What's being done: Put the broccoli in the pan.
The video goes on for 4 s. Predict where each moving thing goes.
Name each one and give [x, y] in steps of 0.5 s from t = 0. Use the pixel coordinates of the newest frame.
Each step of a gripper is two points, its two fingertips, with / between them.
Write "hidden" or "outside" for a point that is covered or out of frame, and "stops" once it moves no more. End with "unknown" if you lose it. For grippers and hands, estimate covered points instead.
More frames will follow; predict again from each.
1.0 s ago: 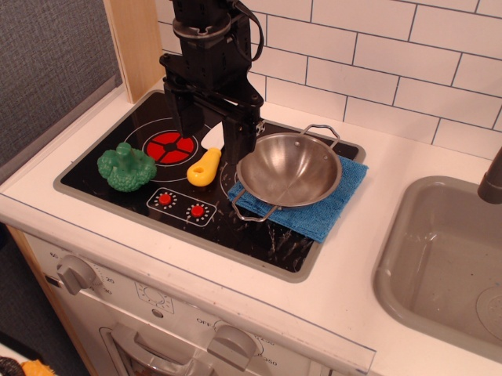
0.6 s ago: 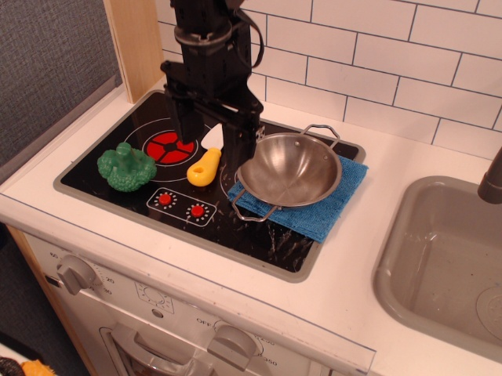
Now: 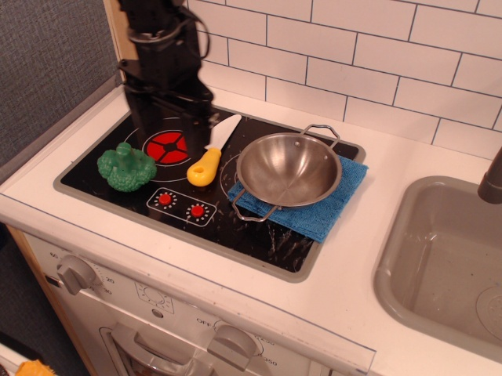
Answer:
green toy broccoli: [126, 168] [126, 168] [126, 168] [126, 168] [125, 168] [177, 140] [242, 131] [263, 129] [293, 170]
black robot gripper: [147, 136]/[195, 158] [119, 136]/[167, 157] [96, 144]/[144, 165] [102, 153]/[133, 167] [106, 157]/[124, 165] [159, 126]/[178, 135] [223, 116]/[242, 126] [245, 110]/[269, 123] [237, 99]/[284, 128]

